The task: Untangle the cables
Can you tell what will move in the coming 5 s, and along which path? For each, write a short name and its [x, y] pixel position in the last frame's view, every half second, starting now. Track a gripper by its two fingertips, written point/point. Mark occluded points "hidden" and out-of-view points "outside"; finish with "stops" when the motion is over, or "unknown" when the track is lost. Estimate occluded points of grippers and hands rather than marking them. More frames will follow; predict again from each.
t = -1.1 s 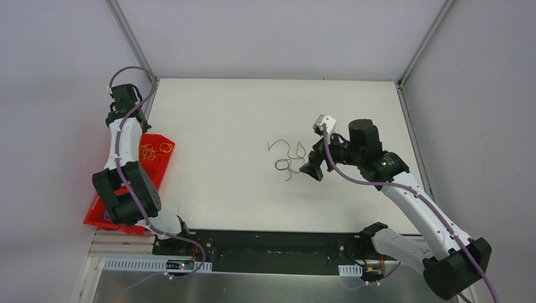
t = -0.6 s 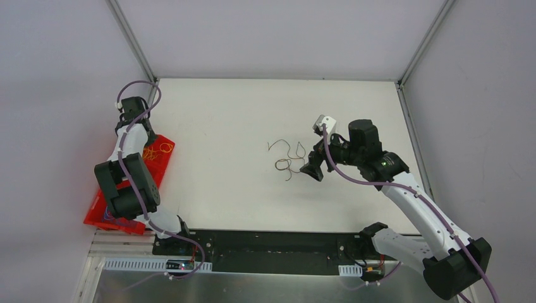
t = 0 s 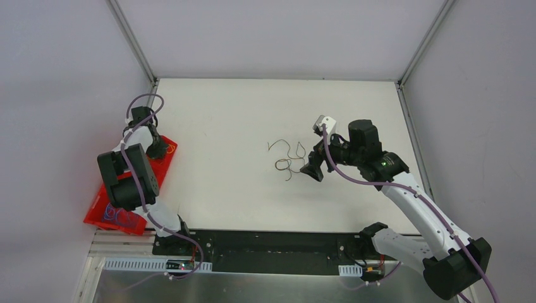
thin brown cable: [288, 159] [288, 159] [288, 159] [288, 159] [288, 159] [288, 160] [284, 161] [263, 160] [252, 155] [250, 162] [250, 166]
robot's left gripper: [161, 157]/[162, 156] [165, 152]/[165, 151] [163, 155]/[169, 148] [152, 130]/[172, 116] [249, 140]/[264, 144] [279, 153]/[292, 161] [289, 162]/[295, 172] [267, 159]/[268, 159] [256, 129]/[257, 130] [250, 156]/[259, 166] [242, 153]/[252, 169]
robot's right gripper: [300, 169]/[313, 149] [300, 170]/[312, 151] [300, 170]/[312, 151] [304, 166]/[318, 151] [312, 153]/[326, 152] [321, 148]/[334, 153] [329, 141]/[342, 147] [330, 140]/[342, 146] [329, 139]/[341, 145] [329, 142]/[341, 148] [328, 147]/[340, 153]

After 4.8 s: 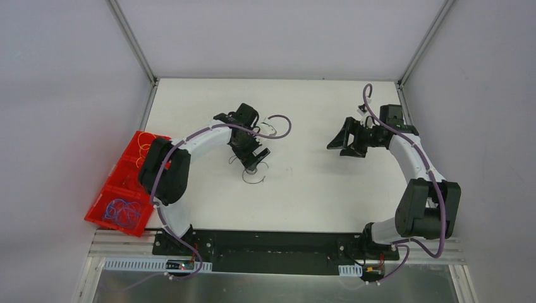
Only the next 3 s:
robot's left gripper: [242, 153]/[253, 170] [248, 156]/[251, 160] [215, 137]/[215, 138] [128, 151]/[129, 151] [122, 170]/[123, 170] [126, 172]/[127, 172] [112, 166]/[130, 167]

